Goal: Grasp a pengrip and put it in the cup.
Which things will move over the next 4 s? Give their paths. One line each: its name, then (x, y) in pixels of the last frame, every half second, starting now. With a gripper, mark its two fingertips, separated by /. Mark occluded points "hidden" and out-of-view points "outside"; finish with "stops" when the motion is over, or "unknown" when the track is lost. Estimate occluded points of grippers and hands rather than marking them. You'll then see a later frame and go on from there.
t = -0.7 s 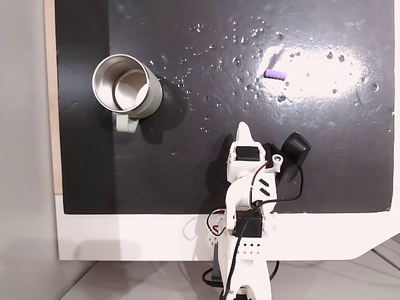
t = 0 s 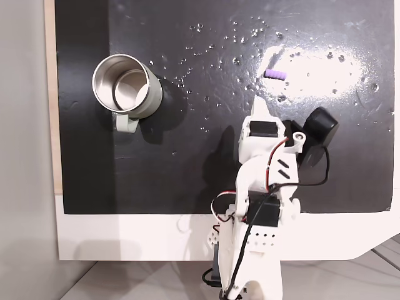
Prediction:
gripper: (260, 102)/(260, 102) (277, 78)/(282, 63) (277, 82)/(283, 66) (274, 85)/(278, 73) (279, 86)/(280, 85) (245, 52)/(245, 51) (138, 73)/(137, 72) (117, 81)/(117, 80) (114, 80)/(105, 66)

